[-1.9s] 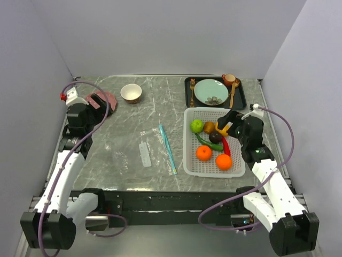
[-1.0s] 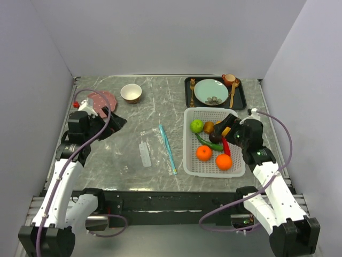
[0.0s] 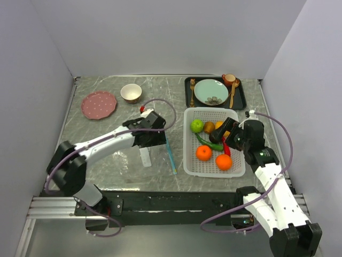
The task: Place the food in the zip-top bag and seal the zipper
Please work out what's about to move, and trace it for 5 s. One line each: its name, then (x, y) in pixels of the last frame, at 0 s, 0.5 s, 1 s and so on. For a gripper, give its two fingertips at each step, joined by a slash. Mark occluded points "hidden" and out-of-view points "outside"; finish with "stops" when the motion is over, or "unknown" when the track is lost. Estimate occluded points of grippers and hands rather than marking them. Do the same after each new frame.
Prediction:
clear zip-top bag with blue zipper: (144, 153) (144, 153) (144, 153) (145, 152) (146, 144) (144, 145) (144, 144) (144, 140) (143, 137) (141, 135) (140, 136)
robot's left gripper: (149, 145)/(163, 142) (158, 146)/(168, 145) (164, 146)/(168, 145) (166, 146)/(166, 146) (164, 134)/(164, 134) (161, 136)/(161, 136) (161, 136)/(161, 136) (159, 135)/(159, 135) (145, 129)/(145, 129) (138, 129)/(138, 129) (144, 130)/(144, 130)
robot's right gripper: (213, 132)/(227, 139) (214, 127)/(229, 133) (213, 127)/(228, 133) (212, 128)/(226, 134) (194, 129)/(206, 132) (171, 134)/(181, 136) (165, 136)/(172, 136) (167, 136)/(167, 136) (165, 131)/(165, 131) (161, 128)/(161, 128) (162, 121)/(171, 122)

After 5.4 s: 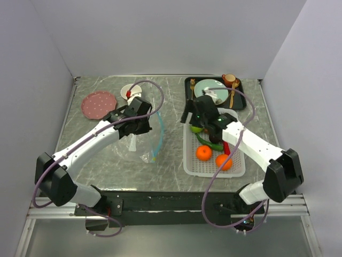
clear zip-top bag with blue zipper: (139, 138) (140, 138) (140, 138) (139, 139) (139, 139) (139, 139) (140, 138) (144, 137) (146, 136) (140, 134) (138, 134)
green apple: (197, 126) (197, 126) (197, 126) (197, 126) (197, 125) (185, 126) (165, 130) (154, 133) (144, 138) (137, 137) (136, 138)
robot's right gripper: (183, 117)/(200, 122) (196, 124)/(212, 129) (191, 120)/(205, 123) (191, 125)/(204, 128) (192, 126)/(204, 128) (179, 123)/(190, 125) (160, 132)/(170, 133) (153, 130)/(164, 131) (156, 125)/(171, 125) (189, 138)/(206, 141) (194, 149)/(212, 153)

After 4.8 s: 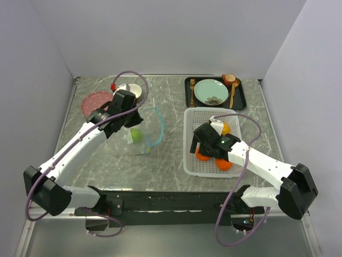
clear zip-top bag with blue zipper: (137, 132) (140, 137) (141, 138) (141, 138) (141, 138) (143, 138) (143, 137) (141, 137) (139, 136) (140, 132) (146, 121)
green apple: (136, 135) (137, 140) (138, 141) (138, 141) (138, 141) (141, 141) (139, 141) (129, 142) (121, 144) (127, 144) (146, 142)
orange: (203, 153) (203, 153) (200, 151) (197, 139) (184, 134) (171, 136) (158, 137) (145, 137) (135, 138) (138, 136) (150, 128)
robot's left gripper: (141, 119)/(141, 119) (146, 126)/(146, 126) (147, 126)/(147, 126) (147, 126)/(147, 126) (147, 126)/(147, 126) (151, 125)/(151, 125) (151, 125)/(151, 125) (149, 123)/(149, 123) (145, 122)/(145, 122) (143, 121)/(143, 121) (137, 117)/(137, 117)
robot's right gripper: (194, 149)/(212, 153) (195, 153)/(212, 157) (195, 150)/(207, 153) (193, 137)/(206, 140) (180, 134)/(192, 136) (166, 137)/(176, 138) (155, 136)/(166, 136) (159, 131)/(175, 131) (163, 134)/(176, 136) (165, 140)/(166, 140) (151, 113)/(151, 113)

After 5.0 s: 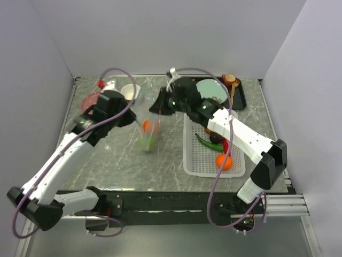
clear zip-top bag with blue zipper: (146, 120) (123, 126) (130, 138) (135, 141) stops
green apple: (147, 142) (112, 149) (116, 157) (119, 158) stops
orange: (151, 127) (112, 133) (117, 142) (120, 144) stops
orange: (224, 162) (224, 162) (224, 162) (224, 162) (224, 162) (224, 162) (222, 161) (211, 153) (199, 143) stops
robot's left gripper: (135, 115)/(135, 115) (113, 106)/(113, 106) (131, 128)/(131, 128) (141, 125)/(141, 125) (146, 126)/(146, 126) stops
robot's right gripper: (150, 110)/(150, 110) (138, 112)/(139, 112) (157, 141)/(158, 141) (164, 133)/(175, 134) (205, 128)/(218, 134) (216, 147)/(232, 154) (216, 155)/(231, 163) (206, 151)/(219, 157) (192, 138)/(207, 144) (191, 139)/(207, 144) (193, 143)/(209, 146)

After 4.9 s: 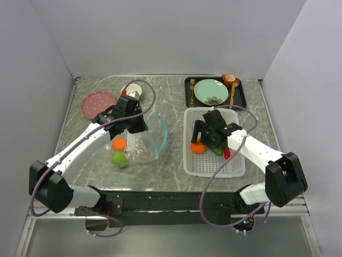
orange: (199, 146) (200, 146) (198, 146) (198, 146) (197, 144) (197, 140) (186, 132) (168, 136) (162, 132) (144, 143) (138, 145)
robot's right gripper: (192, 142)/(208, 145) (192, 142)/(208, 145) (191, 142)/(207, 144) (191, 144)/(206, 146) (192, 141)/(205, 143) (195, 138)/(207, 141) (182, 130)/(193, 133) (163, 133)/(175, 135) (158, 130)/(169, 132) (154, 130)/(169, 132) (185, 120)/(202, 125)

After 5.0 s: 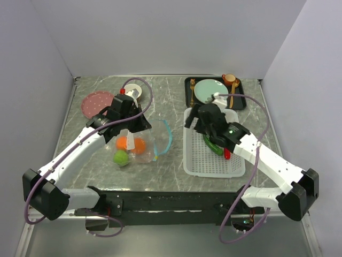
dark purple round fruit: hidden (215, 138) (215, 138) (214, 137) (213, 137) (210, 136) (204, 133) (190, 129) (166, 135) (158, 135) (153, 141)
robot's right gripper: (187, 121)/(205, 126) (210, 135)/(226, 143) (210, 132)/(225, 140) (212, 135)/(223, 141) (209, 134)/(219, 140) (207, 132)/(217, 137) (201, 131)/(210, 136) (187, 128)/(196, 130) (163, 134)/(173, 135) (154, 130)/(165, 130) (170, 113)/(187, 115)

